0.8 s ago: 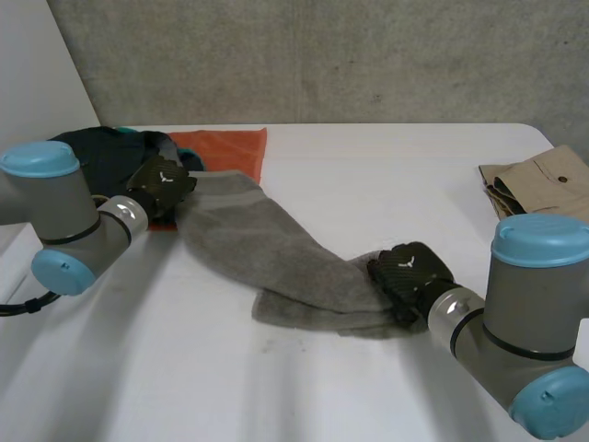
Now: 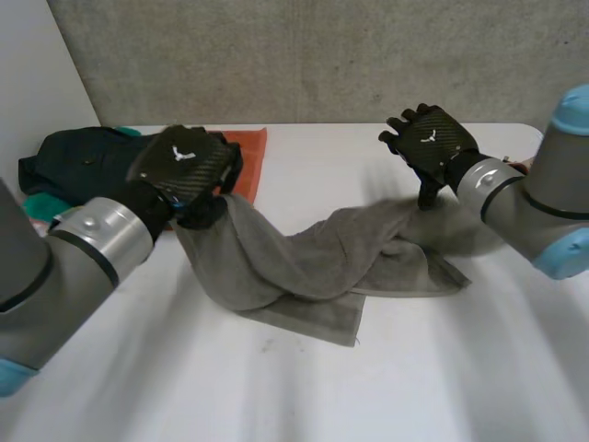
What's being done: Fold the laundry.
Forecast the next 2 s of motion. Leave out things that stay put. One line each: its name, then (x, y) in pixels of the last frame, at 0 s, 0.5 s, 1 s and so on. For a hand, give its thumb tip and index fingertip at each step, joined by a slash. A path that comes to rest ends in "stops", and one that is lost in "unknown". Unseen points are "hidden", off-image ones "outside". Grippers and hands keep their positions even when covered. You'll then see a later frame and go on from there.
gray towel: (329, 260) (326, 260) (333, 260) (343, 230) (326, 81)
left robot hand: (221, 203)/(225, 191) (221, 200)/(225, 187) (207, 204)/(213, 191) (189, 213)/(196, 199) outside
right robot hand: (424, 205)/(381, 137) (429, 274)/(403, 223) (464, 275)/(443, 243) (509, 240)/(486, 224) outside

